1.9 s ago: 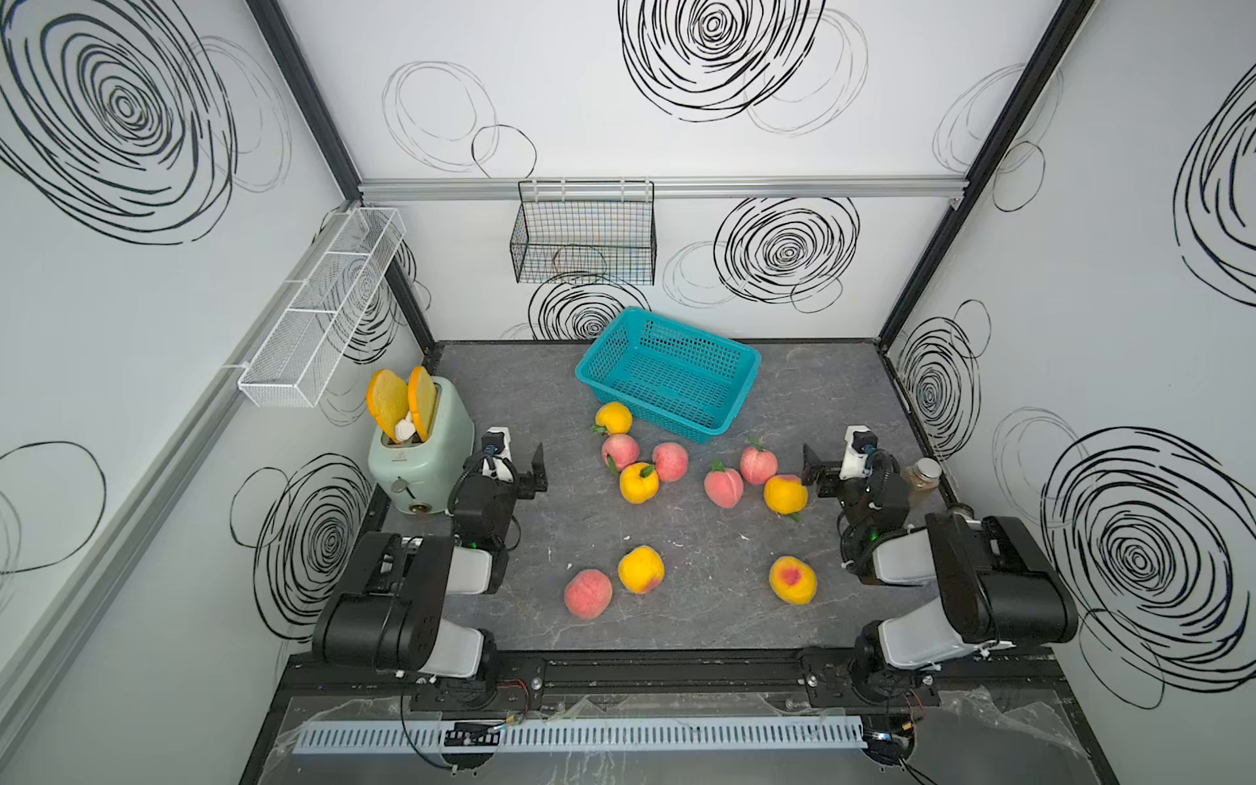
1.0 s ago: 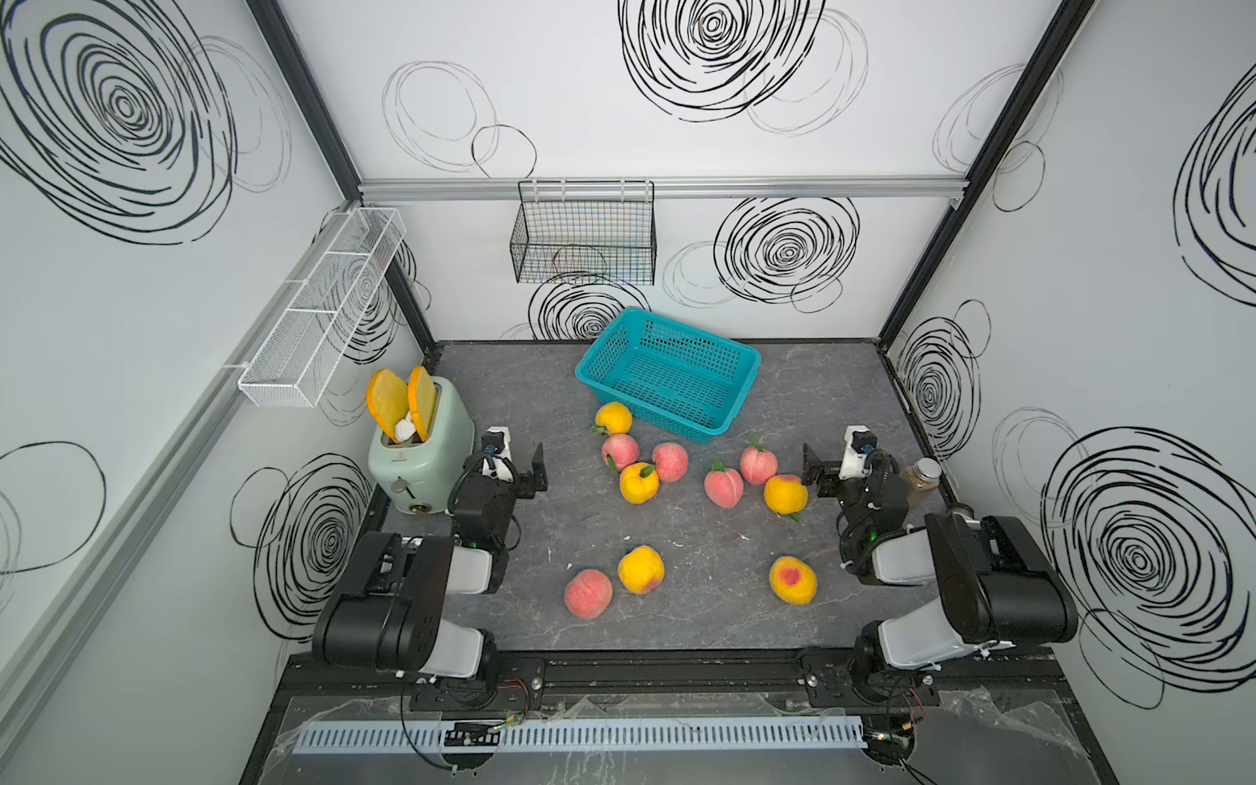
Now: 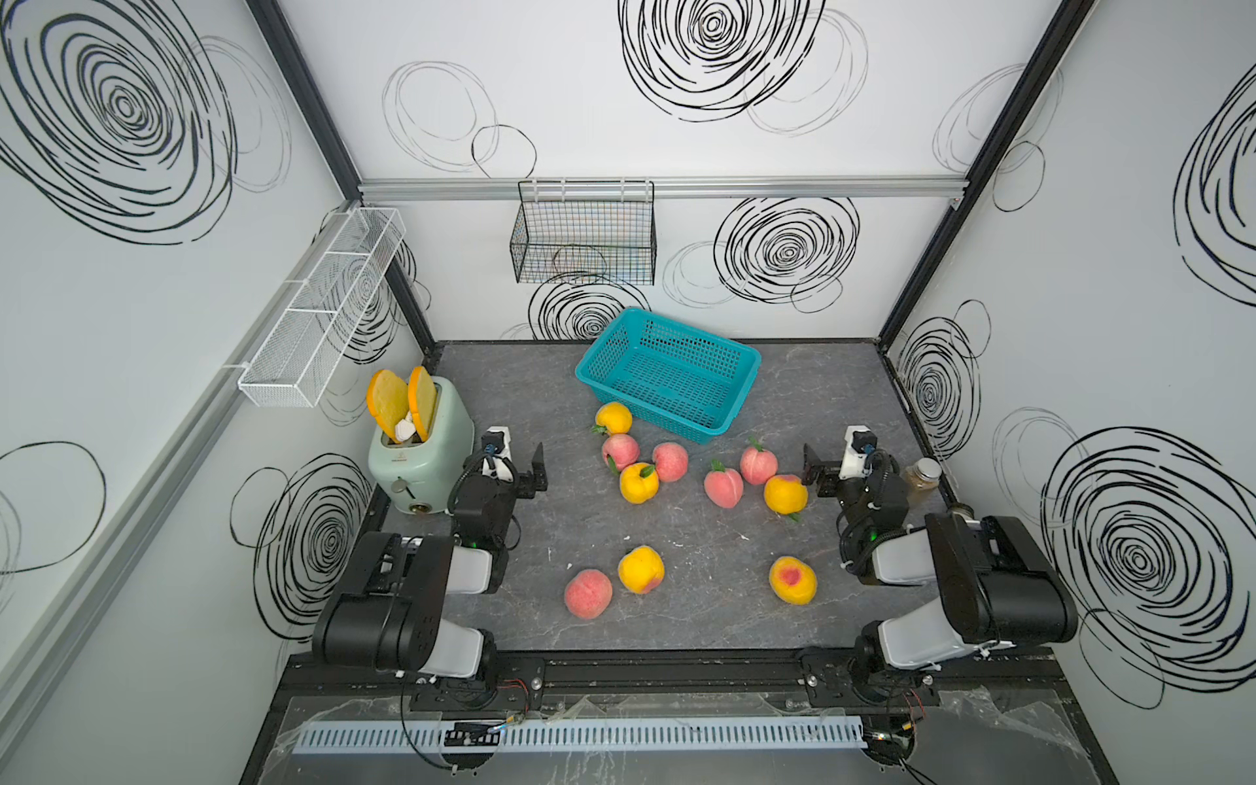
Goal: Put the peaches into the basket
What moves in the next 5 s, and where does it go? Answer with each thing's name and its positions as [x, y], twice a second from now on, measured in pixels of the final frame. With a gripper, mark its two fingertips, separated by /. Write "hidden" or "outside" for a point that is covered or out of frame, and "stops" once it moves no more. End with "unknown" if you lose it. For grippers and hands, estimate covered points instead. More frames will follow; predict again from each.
robot's left gripper: [492, 444]/[540, 445] [492, 444]/[540, 445] [495, 421]/[545, 420] [496, 429]/[544, 424] [538, 424]/[583, 420] [589, 428]/[631, 428] [597, 437]/[641, 442] [597, 442]/[641, 448] [598, 448]/[642, 454] [603, 454]/[643, 460] [608, 455]/[644, 460]
robot's right gripper: [805, 446]/[853, 445] [823, 413]/[875, 419] [814, 398]/[857, 410] [780, 412]/[819, 420] [762, 419]/[803, 425] [755, 433]/[797, 439] [751, 435]/[794, 440] [743, 441]/[786, 444] stops

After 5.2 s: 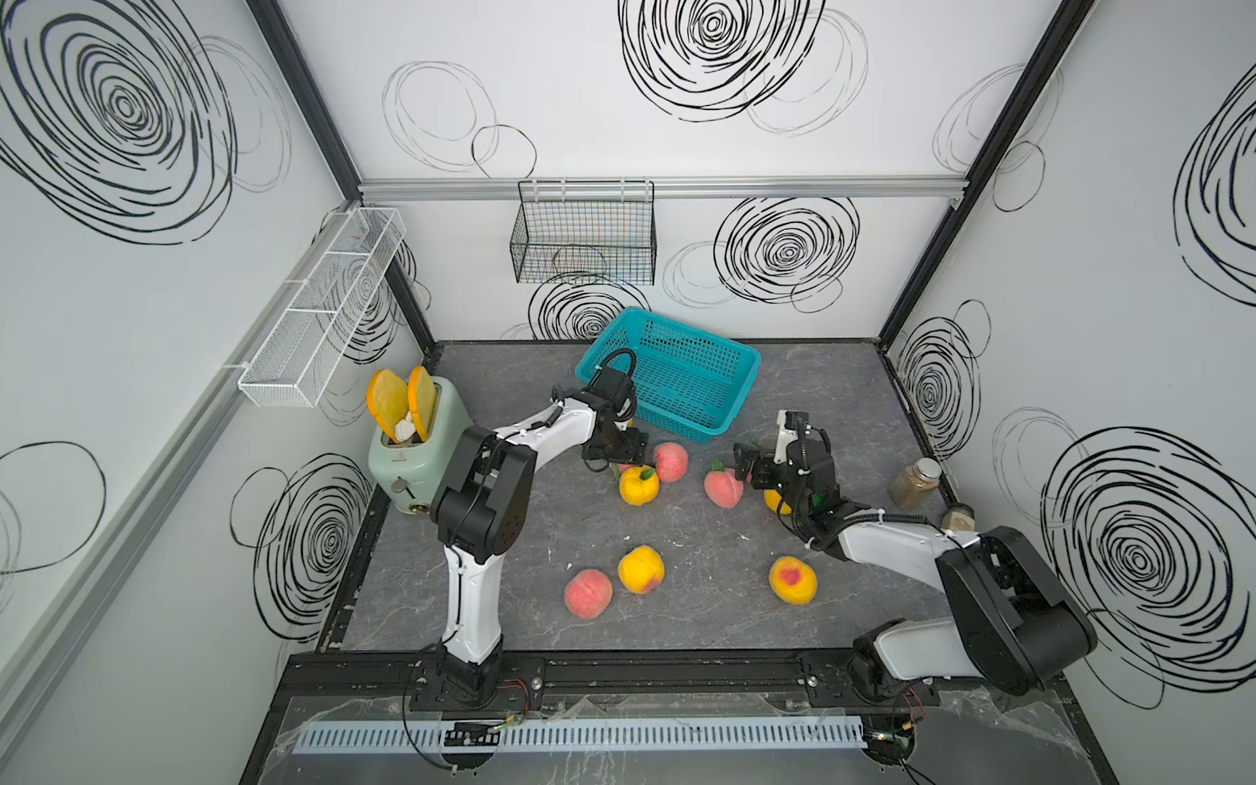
pink peach with leaf: [620, 451] [620, 451] [621, 450] [623, 439] [622, 411] [636, 361] hidden hidden hidden hidden hidden
teal plastic basket: [669, 373] [669, 373] [669, 373] [669, 373] [669, 373] [669, 373] [669, 373] [662, 380] [652, 391] [643, 401] [642, 404]
yellow fruit with leaf: [614, 418] [614, 418] [614, 418] hidden [614, 418] [614, 418] [614, 419] [610, 431] [605, 450] [604, 470] [603, 473]
robot's left gripper: [608, 455]/[644, 460] [611, 455]/[643, 460] [614, 453]/[645, 458] [617, 442]/[648, 446] [607, 418]/[639, 423] [620, 347]/[653, 349] [627, 360]/[657, 363] [603, 384]/[634, 386] [598, 407]/[630, 408] [592, 429]/[626, 430] [590, 379]/[628, 381]

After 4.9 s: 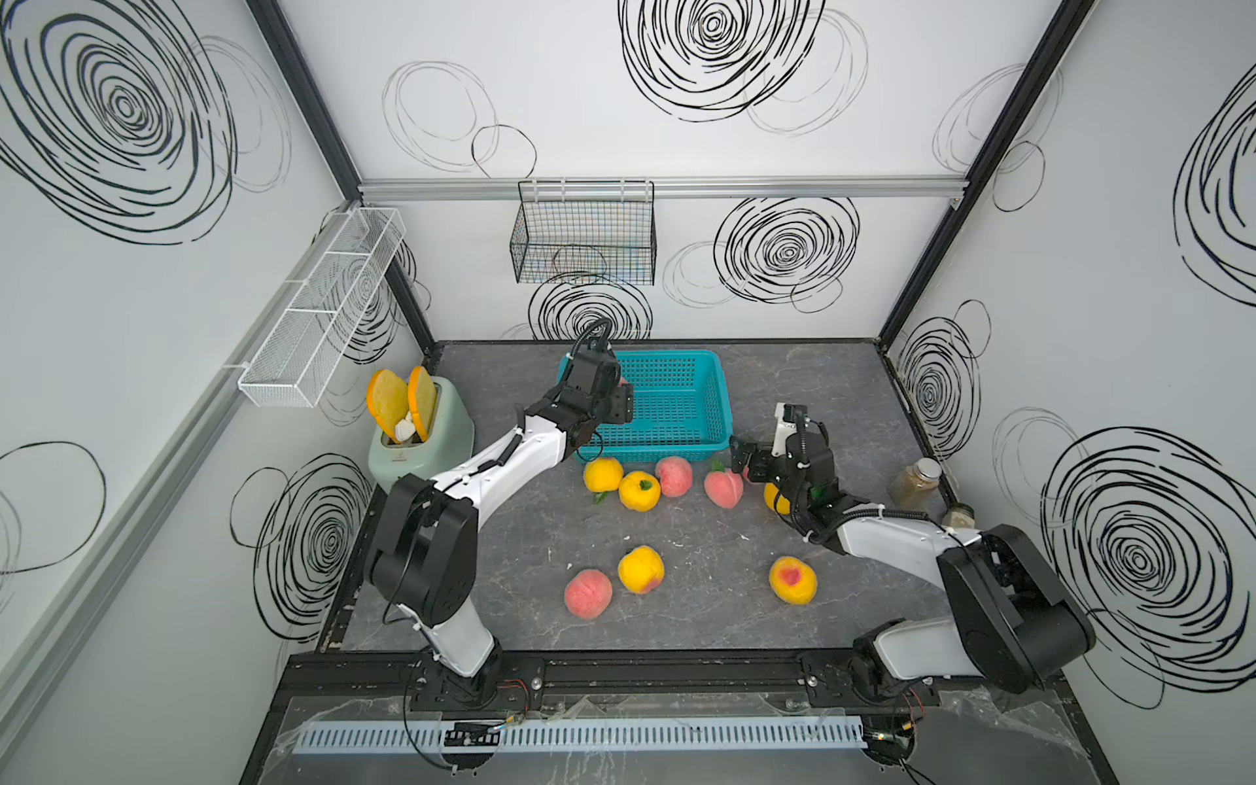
robot's left gripper: [591, 393]/[627, 395] [589, 377]/[624, 383] [578, 384]/[612, 390] [577, 391]/[613, 397] [578, 390]/[614, 398] [579, 375]/[617, 384] [583, 371]/[624, 380] [585, 398]/[628, 406] [595, 435]/[636, 447] [676, 489]/[714, 520] [738, 537]/[772, 578]

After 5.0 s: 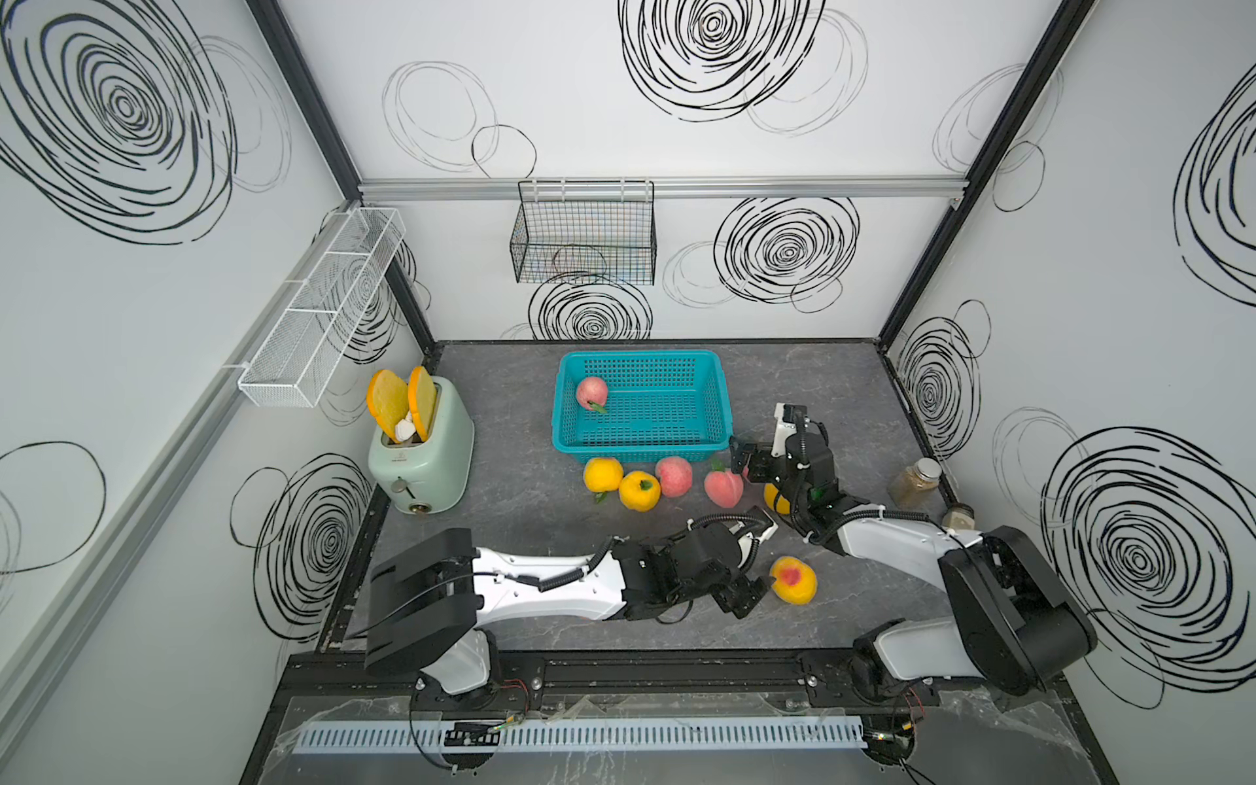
robot's left gripper: [738, 537]/[772, 578] [772, 557]/[807, 594] [777, 566]/[812, 603] [775, 548]/[812, 582] [774, 555]/[810, 589] [775, 557]/[809, 589] [782, 558]/[811, 587] [785, 561]/[809, 584] [787, 561]/[808, 584] [789, 559]/[809, 582] [789, 543]/[811, 567]

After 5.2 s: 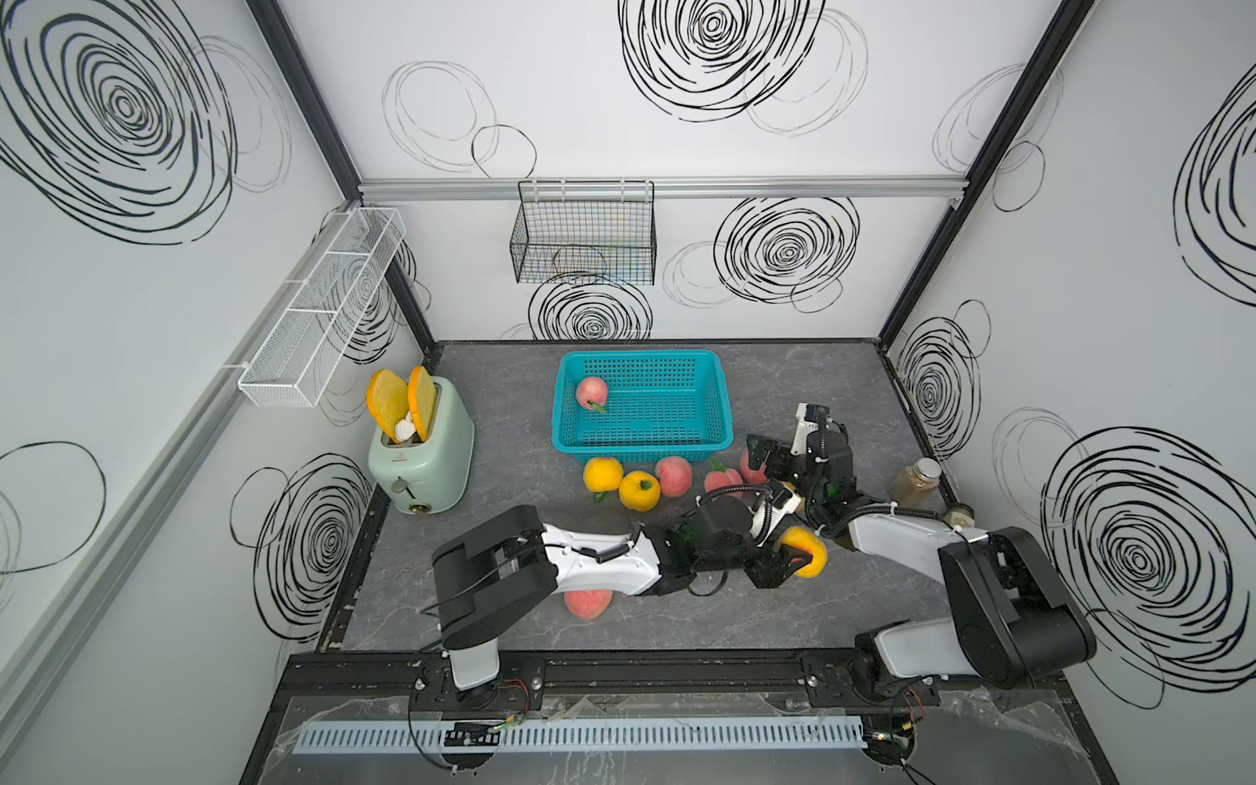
yellow peach with red blush: [803, 551] [783, 527] [763, 502] [712, 458] [661, 413] [621, 376] [624, 373] [625, 372] [626, 379] [627, 390] [629, 393]
robot's left gripper: [788, 533]/[810, 557] [772, 518]/[796, 542] [743, 485]/[770, 508] [665, 423]/[694, 437] [619, 392]/[647, 399] [603, 369]/[630, 372] [608, 366]/[634, 369] [610, 362]/[634, 364] [613, 372]/[636, 374] [613, 385]/[636, 387] [608, 384]/[641, 386]

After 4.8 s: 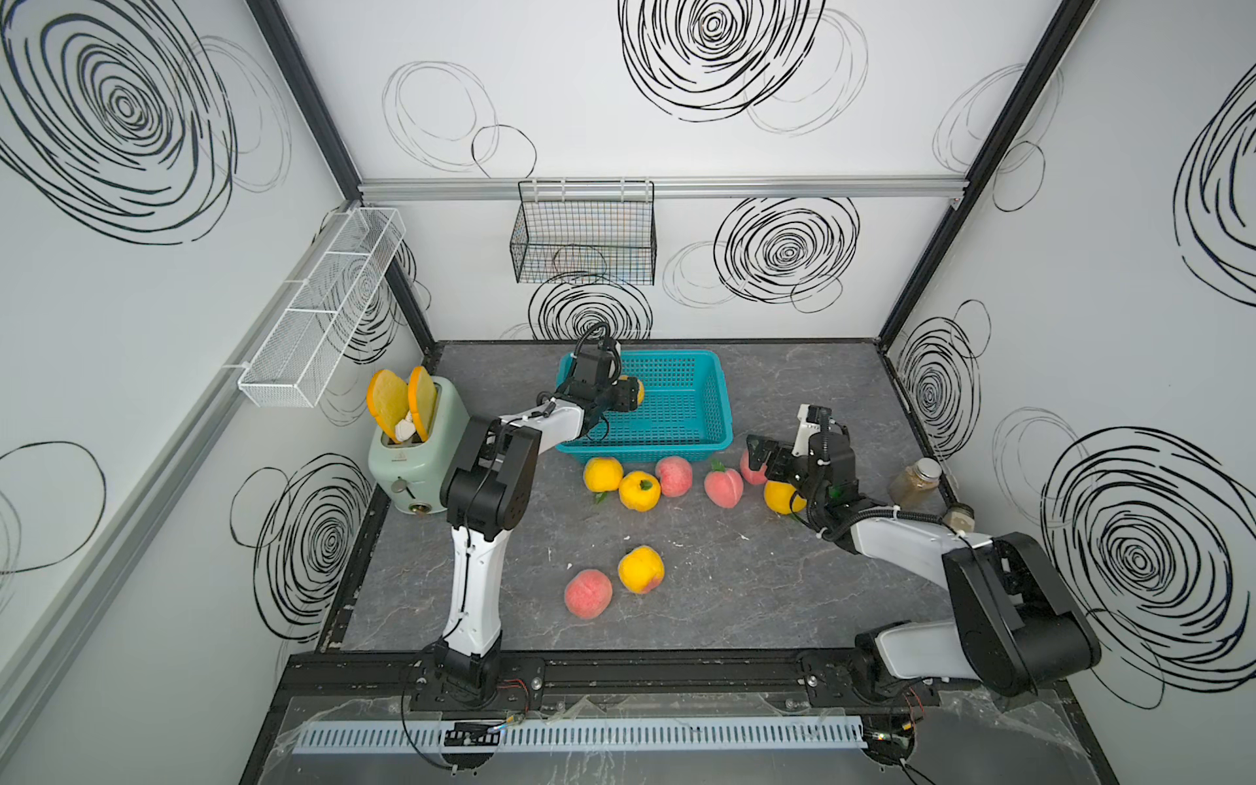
robot's left gripper: [609, 384]/[639, 386] [609, 384]/[642, 387] [614, 386]/[647, 389] [616, 381]/[650, 386] [615, 375]/[650, 379] [602, 386]/[637, 385] [597, 411]/[633, 409] [593, 437]/[630, 436] [592, 461]/[630, 461] [567, 464]/[604, 460] [539, 464]/[576, 459]
robot's right gripper: [749, 438]/[788, 446] [749, 438]/[788, 446] [749, 438]/[788, 446] [749, 438]/[788, 446] [749, 438]/[788, 446] [749, 438]/[788, 446] [749, 438]/[788, 446] [749, 438]/[789, 446] [750, 437]/[790, 446] [730, 441]/[768, 443] [710, 470]/[744, 464]

